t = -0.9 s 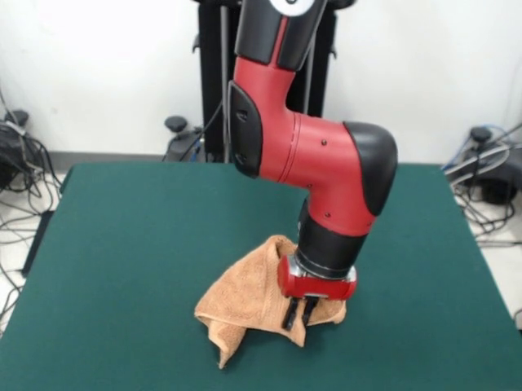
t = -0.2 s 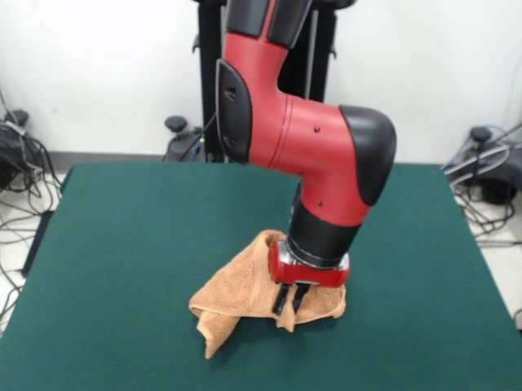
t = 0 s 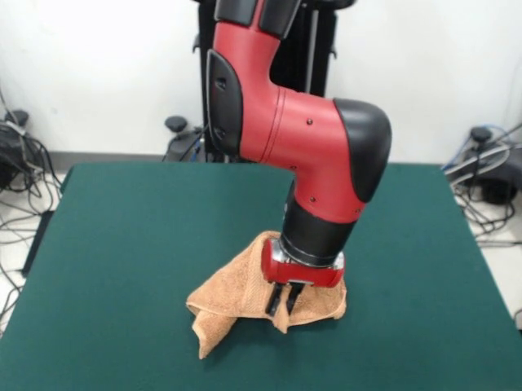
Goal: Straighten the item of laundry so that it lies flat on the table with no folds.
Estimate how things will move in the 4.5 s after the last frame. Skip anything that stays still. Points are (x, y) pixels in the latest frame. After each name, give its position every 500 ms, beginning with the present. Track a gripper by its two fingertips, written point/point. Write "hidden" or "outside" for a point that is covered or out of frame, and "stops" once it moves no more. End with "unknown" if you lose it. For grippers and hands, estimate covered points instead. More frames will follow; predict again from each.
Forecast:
orange towel: (263, 289) (263, 290) (265, 290) (266, 287) (267, 282) (267, 276) (263, 264) (266, 233) (282, 207) (294, 182)
red and black robot gripper: (270, 316)/(289, 314) (268, 315)/(288, 314) (260, 295)/(280, 294) (260, 267)/(279, 266) (268, 250)/(286, 249) (274, 239)/(293, 238) (278, 216)/(298, 215) (284, 177)/(304, 175) (299, 150)/(321, 147) (312, 122)/(334, 119)

